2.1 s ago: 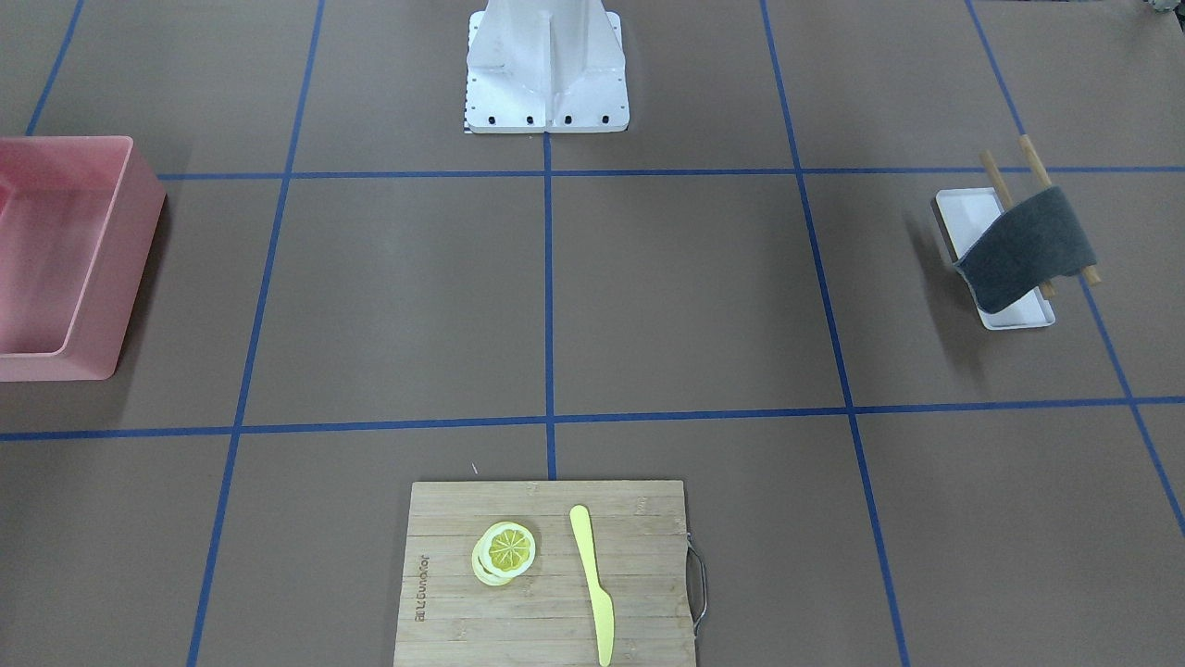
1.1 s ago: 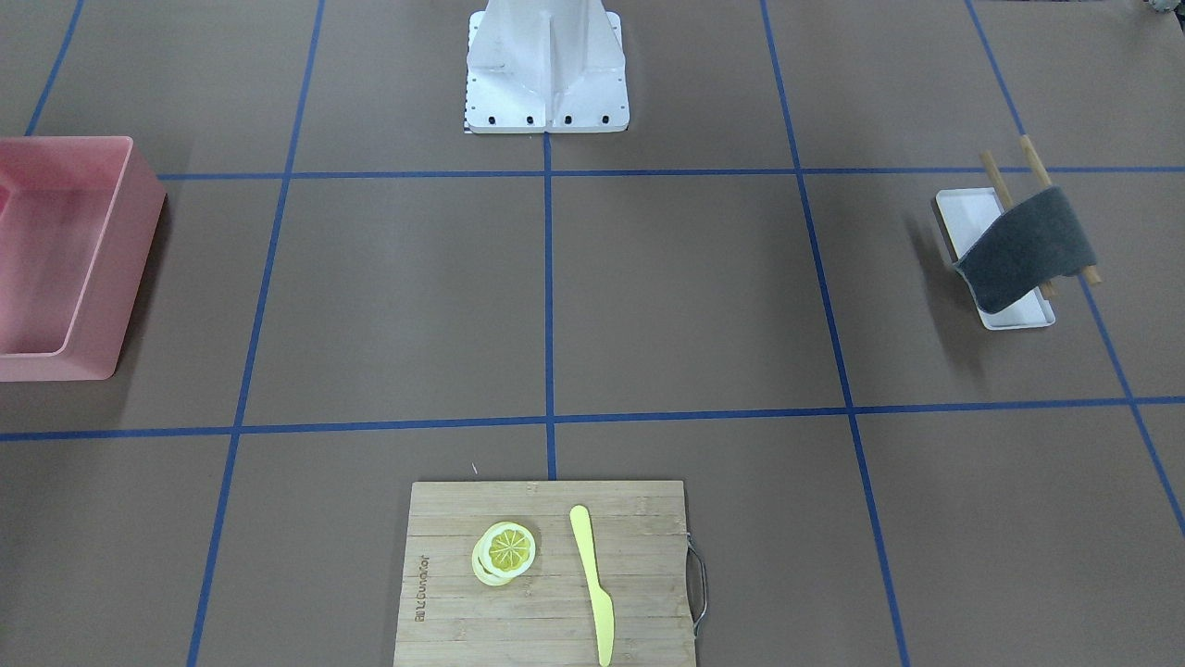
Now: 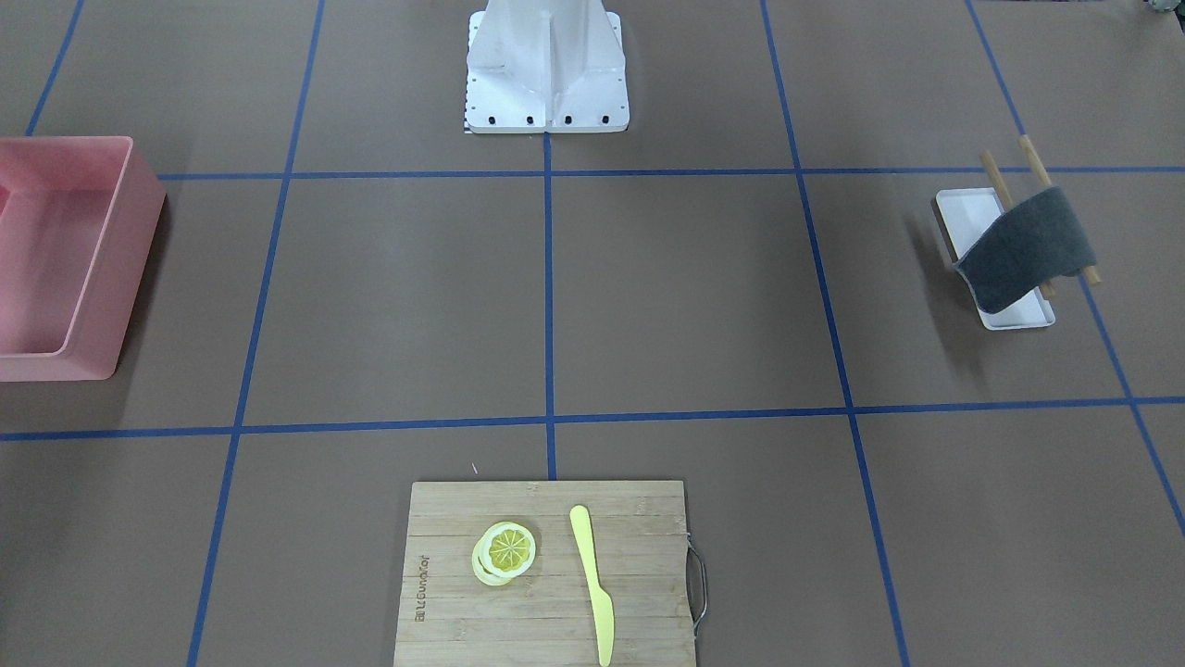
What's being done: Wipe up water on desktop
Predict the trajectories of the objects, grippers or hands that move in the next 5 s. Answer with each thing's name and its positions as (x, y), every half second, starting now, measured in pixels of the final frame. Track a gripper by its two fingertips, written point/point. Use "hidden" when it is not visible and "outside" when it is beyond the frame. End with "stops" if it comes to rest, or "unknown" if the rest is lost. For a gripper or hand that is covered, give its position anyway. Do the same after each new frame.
dark gray cloth: (1026, 248) (1026, 248) (1026, 248) (1026, 248) (1026, 248) (1027, 248) (1018, 248) (997, 246) (977, 245) (884, 244) (711, 243)
robot's left gripper: outside outside/(1165, 246) (1162, 234)/(1104, 234) (1117, 225)/(1063, 228) (1109, 220)/(1058, 224) (1084, 225)/(1067, 226) (1077, 224)/(1069, 225) (1069, 217)/(1066, 217) (1037, 204)/(1036, 204) (915, 223)/(913, 223) (692, 221)/(690, 222)
robot's right gripper: outside outside outside outside outside outside outside outside (27, 294)/outside (282, 263)/(206, 280) (498, 180)/(429, 210)

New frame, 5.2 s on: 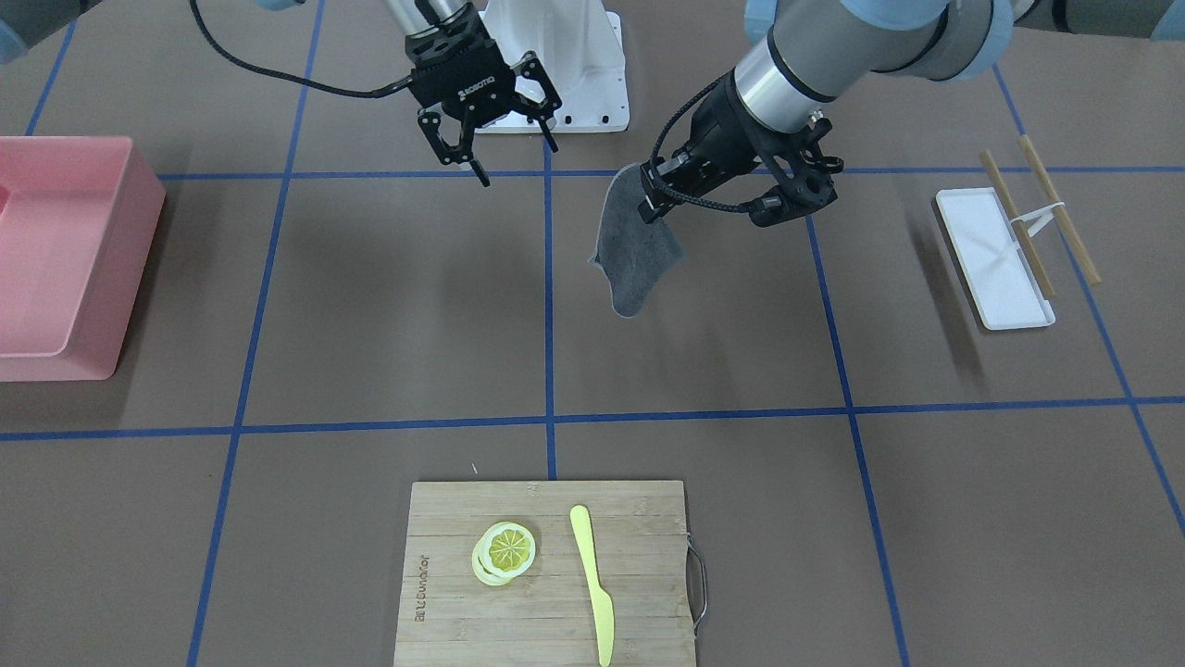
dark gray cloth: (633, 243) (600, 221) (574, 203) (559, 187) (559, 178) (567, 173) (578, 179) (595, 196) (611, 213) (538, 233) (433, 253)
robot's left gripper: (648, 215)/(646, 215) (609, 196)/(607, 196) (582, 175)/(580, 176) (567, 152)/(565, 152) (563, 143)/(561, 144) (564, 144)/(561, 144) (649, 154)/(607, 161) (861, 198)/(816, 207) (922, 214)/(876, 220) (941, 227)/(896, 234) (959, 235)/(915, 243)
robot's right gripper: (553, 150)/(490, 182) (581, 134)/(518, 169) (584, 136)/(523, 170) (584, 142)/(528, 172) (581, 148)/(545, 168) (573, 151)/(569, 153) (568, 158)/(564, 160) (595, 165)/(592, 166) (618, 200)/(614, 200) (569, 220)/(565, 221) (423, 236)/(419, 237)

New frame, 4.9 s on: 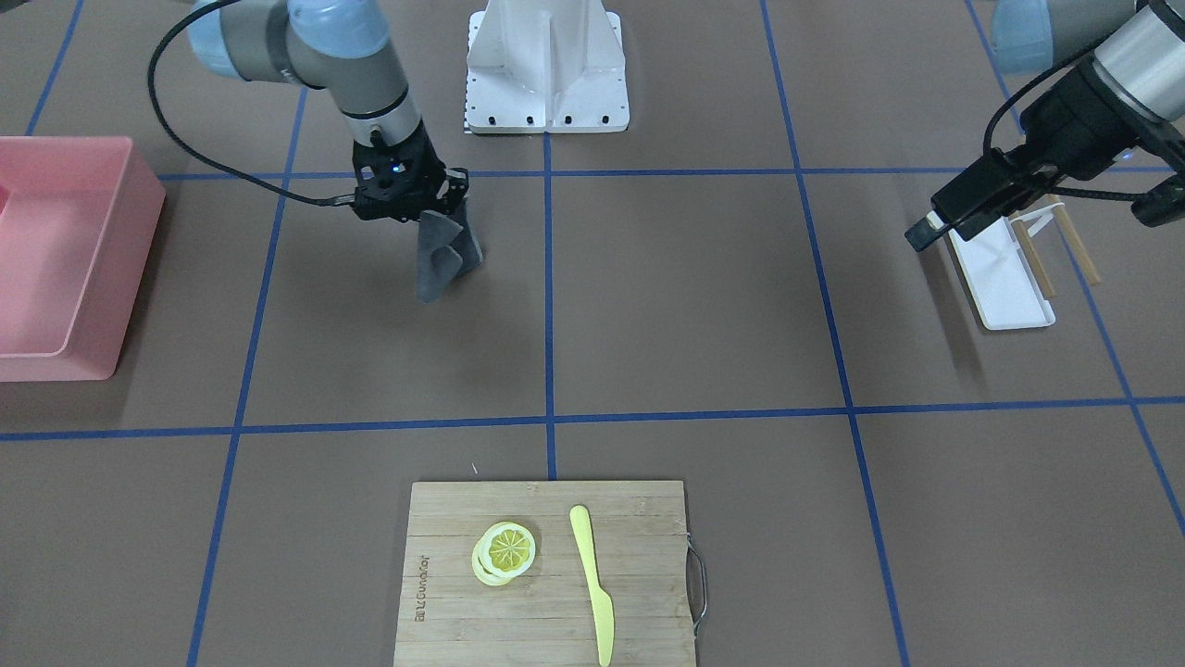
dark gray cloth: (446, 252) (313, 260) (379, 271) (466, 281) (360, 278) (381, 276) (420, 274) hidden hidden hidden hidden
robot's left gripper: (958, 235)/(914, 243) (975, 239)/(933, 248) (996, 247)/(954, 256) (1002, 248)/(960, 257) (1007, 249)/(965, 258) (1006, 250)/(964, 260) (1008, 258)/(966, 270) (1009, 260)/(967, 271) (1015, 260)/(973, 271) (1084, 277)/(1037, 283) outside/(1183, 289)
robot's right gripper: (440, 233)/(436, 234) (296, 247)/(292, 248) (391, 252)/(387, 253) (467, 252)/(463, 252) (343, 250)/(339, 250) (467, 243)/(463, 244) (424, 247)/(420, 248) (329, 237)/(324, 238) (161, 199)/(156, 199) outside outside

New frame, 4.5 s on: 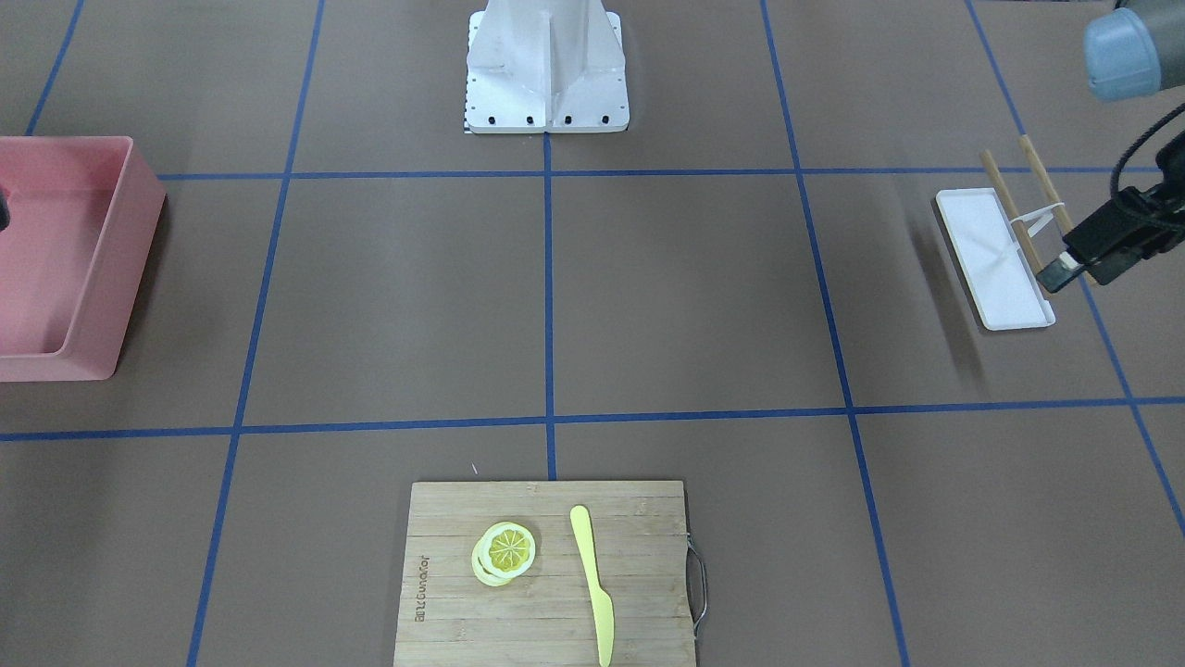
robot's left gripper: (1096, 279)/(1048, 285) outside outside outside/(1172, 213) outside/(1171, 219) outside/(1178, 244) outside outside outside outside outside

